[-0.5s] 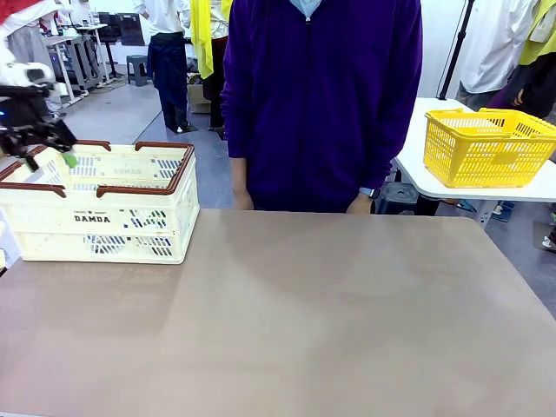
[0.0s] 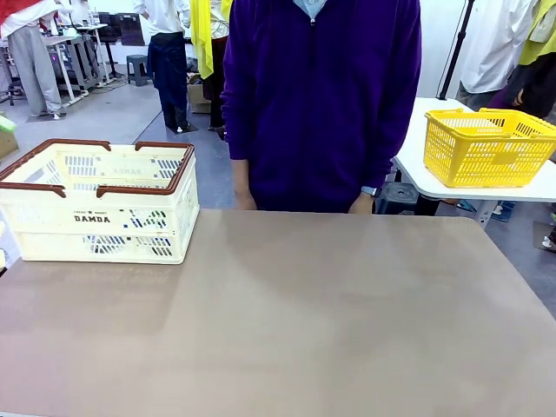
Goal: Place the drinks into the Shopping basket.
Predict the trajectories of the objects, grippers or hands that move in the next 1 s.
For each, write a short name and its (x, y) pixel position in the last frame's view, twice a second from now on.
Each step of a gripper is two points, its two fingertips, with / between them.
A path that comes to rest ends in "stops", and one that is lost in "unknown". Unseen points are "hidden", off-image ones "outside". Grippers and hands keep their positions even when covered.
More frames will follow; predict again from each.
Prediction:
robot's left gripper: (11, 135)/outside outside outside

